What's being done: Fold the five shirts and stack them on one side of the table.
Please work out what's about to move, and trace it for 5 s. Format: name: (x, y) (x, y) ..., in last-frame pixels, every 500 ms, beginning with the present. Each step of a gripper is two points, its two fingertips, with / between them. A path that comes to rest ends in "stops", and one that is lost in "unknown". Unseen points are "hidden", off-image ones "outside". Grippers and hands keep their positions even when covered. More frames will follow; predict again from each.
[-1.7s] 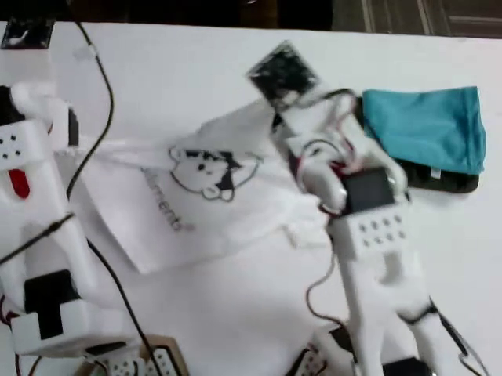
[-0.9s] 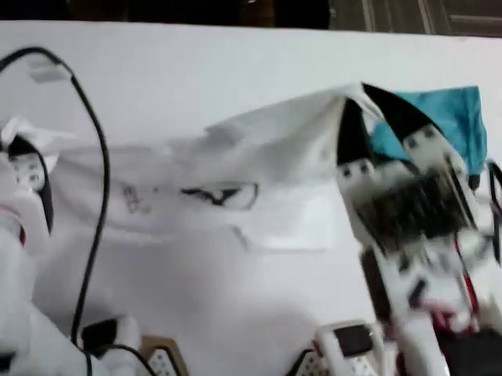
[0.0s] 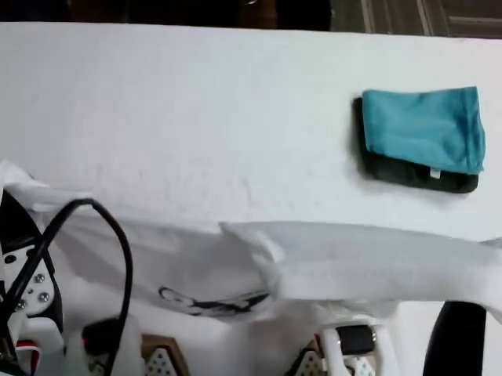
white printed T-shirt: (227, 260) (213, 215) (214, 175) (219, 161) (223, 179) (227, 198) (227, 204) stops
left gripper: (4, 190)/(0, 193) (37, 146)/(32, 148) (72, 102)/(67, 104) (88, 92)/(83, 93) (95, 133)/(91, 133) (103, 174)/(99, 174) (109, 199)/(104, 198) (106, 212)/(102, 211) (110, 219)/(96, 216) (111, 191)/(87, 189) (125, 168)/(112, 165)
right gripper: (463, 295)/(500, 285) (380, 151)/(402, 140) (333, 55)/(343, 48) (322, 45)/(329, 41) (311, 103)/(317, 99) (299, 161)/(305, 158) (296, 211)/(301, 207) (297, 233)/(302, 230) (298, 243)/(309, 234) (300, 227)/(341, 191) (289, 186)/(318, 165)

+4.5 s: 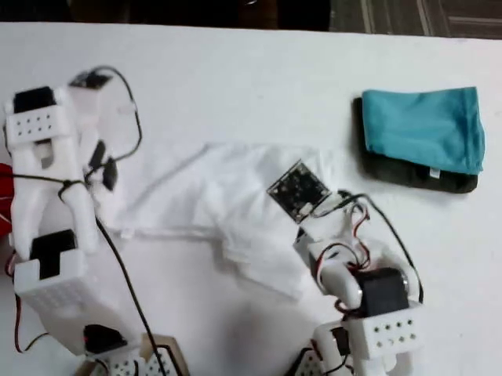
left gripper: (111, 191)/(87, 189) (125, 168)/(112, 165) (120, 170)/(115, 169) (107, 167)/(102, 167) (96, 160)/(91, 160) (95, 174)/(89, 174) (101, 203)/(95, 203) (103, 223)/(97, 223) (104, 230)/(99, 230) (108, 234)/(103, 233) (109, 234)/(104, 233)
right gripper: (300, 227)/(341, 191) (289, 186)/(318, 165) (280, 169)/(286, 166) (289, 159)/(296, 157) (298, 146)/(304, 145) (298, 138)/(304, 136) (294, 150)/(300, 148) (296, 190)/(303, 188) (264, 246)/(268, 242) (265, 244)/(270, 240) (278, 240)/(282, 236)

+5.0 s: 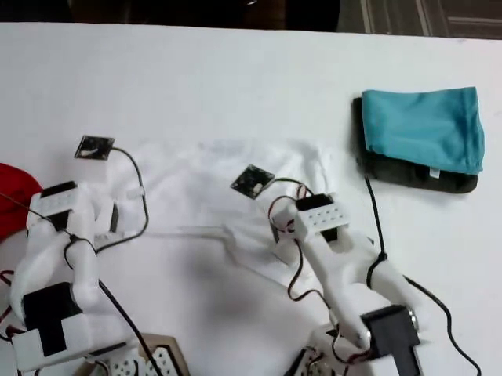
right gripper: (278, 240)/(282, 236) (269, 241)/(274, 237) (261, 243)/(265, 239) (255, 249)/(260, 245) (251, 259)/(256, 254) (247, 264)/(252, 260) (240, 259)/(245, 255) (234, 248)/(239, 243) (237, 248)/(242, 243) (238, 260)/(243, 255) (240, 277)/(245, 272)

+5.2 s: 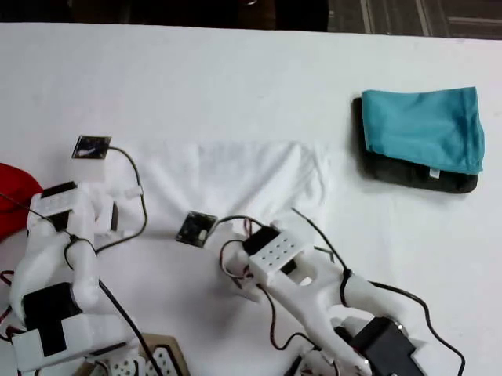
white printed T-shirt: (220, 204) (220, 204) (219, 203) (211, 190) (207, 186) stops
right gripper: (241, 283)/(246, 278) (234, 274)/(238, 269) (240, 252)/(245, 248) (252, 192)/(257, 188) (256, 156)/(262, 153) (232, 167)/(238, 164) (213, 176)/(219, 172) (235, 167)/(241, 163) (272, 153)/(279, 151) (294, 149)/(300, 147) (290, 168)/(296, 167)

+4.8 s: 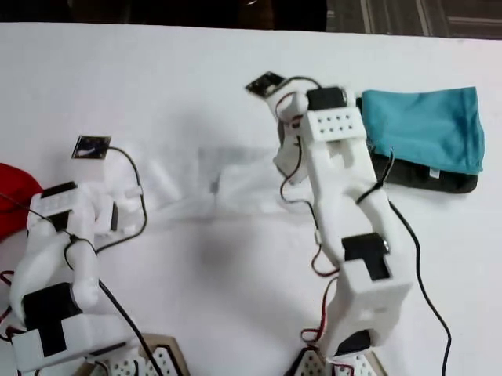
white printed T-shirt: (207, 186) (207, 186) (207, 186) (207, 186) (207, 186) (210, 187) (195, 189) (174, 190) (178, 189) (204, 187) (223, 185)
left gripper: (109, 233)/(104, 233) (109, 233)/(104, 233) (108, 232)/(103, 231) (99, 199)/(89, 200) (109, 192)/(84, 195) (125, 195)/(94, 197) (105, 197)/(87, 198) (80, 195)/(74, 196) (114, 189)/(109, 189) (199, 181)/(194, 180) (255, 184)/(247, 180)
right gripper: (285, 157)/(291, 156) (297, 185)/(303, 183) (306, 184)/(312, 183) (319, 210)/(326, 210) (359, 250)/(366, 251) (368, 262)/(374, 265) (361, 271)/(367, 273) (354, 278)/(360, 280) stops

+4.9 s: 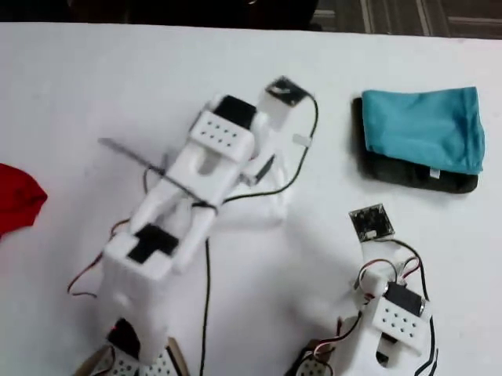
left gripper: (250, 186)/(246, 183) (275, 179)/(253, 170) (228, 141)/(221, 139) (243, 179)/(238, 176) (247, 193)/(242, 190) (234, 178)/(229, 176) (238, 186)/(233, 183) (255, 217)/(251, 214) (251, 189)/(247, 186) (250, 186)/(246, 183) (256, 211)/(251, 208)
right gripper: (354, 279)/(360, 281) (354, 279)/(360, 281) (354, 279)/(360, 281) (361, 278)/(367, 281) (366, 277)/(372, 280) stops

